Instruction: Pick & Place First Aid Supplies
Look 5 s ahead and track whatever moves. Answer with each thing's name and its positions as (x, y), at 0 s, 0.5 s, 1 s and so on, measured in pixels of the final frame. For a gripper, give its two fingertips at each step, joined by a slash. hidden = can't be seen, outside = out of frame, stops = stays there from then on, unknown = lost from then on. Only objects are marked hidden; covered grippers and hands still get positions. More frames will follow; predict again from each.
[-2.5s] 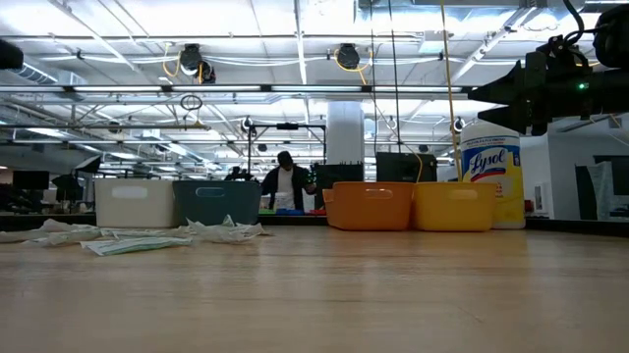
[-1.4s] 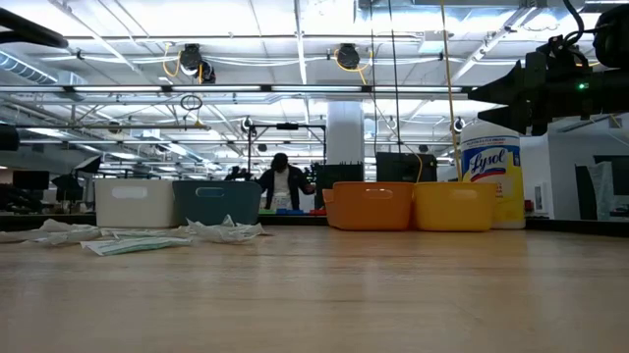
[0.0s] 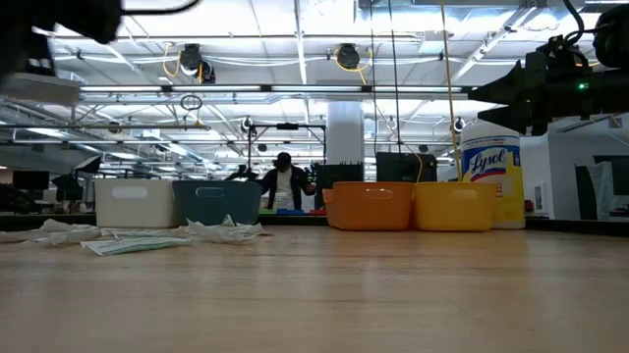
white gauze packet: (37, 88) (149, 124) hidden hidden hidden hidden hidden hidden hidden hidden hidden
robot's left gripper: outside (173, 149)/(173, 149) (162, 163)/(162, 163) (149, 194)/(149, 194) (155, 208)/(160, 208) (141, 187)/(167, 185) (137, 165)/(163, 164) (135, 148)/(157, 143) outside/(15, 95) outside outside

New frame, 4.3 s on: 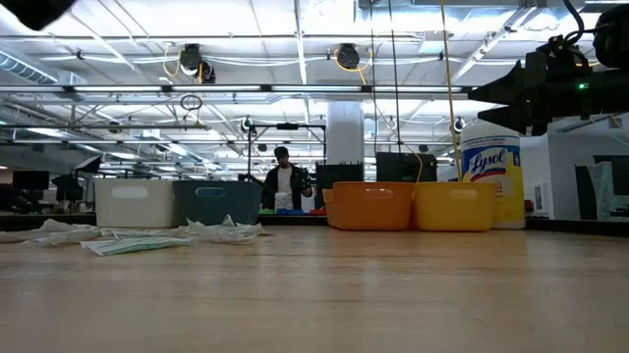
robot's left gripper: outside outside outside outside outside outside (85, 98)/(85, 98) (130, 140)/(130, 140) (146, 172)/(146, 172) (149, 204)/(152, 204) (144, 200)/(165, 200)

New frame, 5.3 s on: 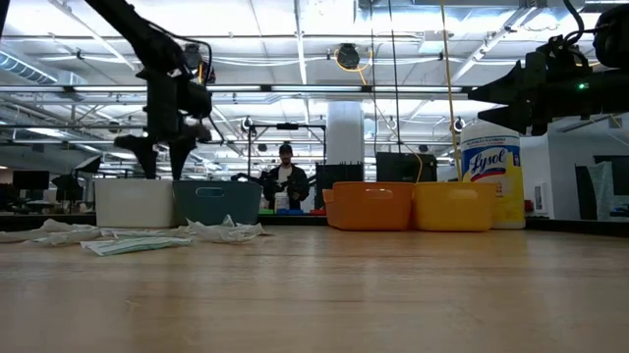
robot's left gripper: (154, 186)/(176, 183) (184, 150)/(188, 143) (187, 126)/(173, 115) (89, 59)/(34, 22) outside outside outside outside outside outside (57, 32)/(57, 32)

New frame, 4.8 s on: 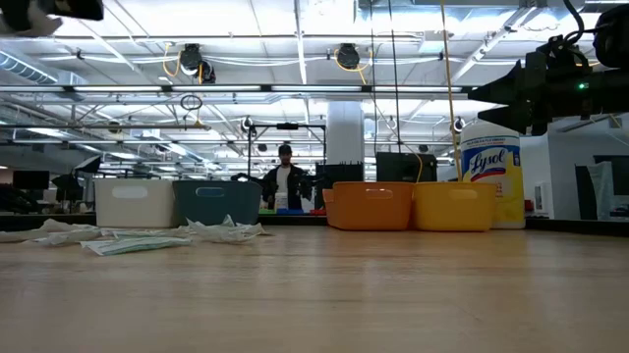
robot's left gripper: (20, 27)/(19, 27) (113, 56)/(113, 56) (158, 102)/(158, 102) (147, 132)/(147, 132) (159, 174)/(159, 174) (157, 206)/(157, 206) (150, 201)/(170, 202) (143, 187)/(163, 188) (145, 185)/(167, 186) (150, 158)/(179, 158) (117, 133)/(155, 130)

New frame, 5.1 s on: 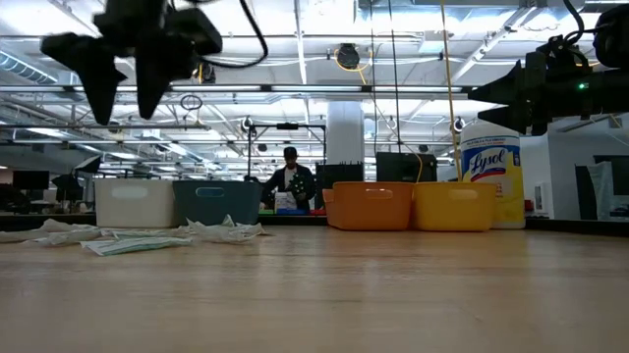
robot's left gripper: (105, 126)/(146, 120) (9, 67)/(86, 49) outside outside outside outside outside outside outside (84, 159)/(84, 159) (126, 170)/(126, 170)

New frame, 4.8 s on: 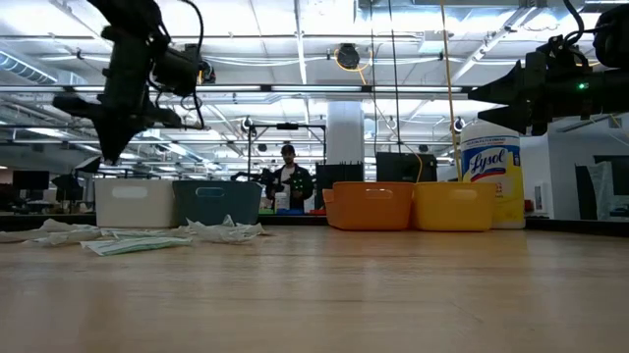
robot's left gripper: (109, 166)/(109, 166) (142, 182)/(142, 182) (146, 198)/(161, 200) (158, 171)/(180, 170) (161, 143)/(185, 140) (25, 94)/(59, 86) outside outside outside outside outside

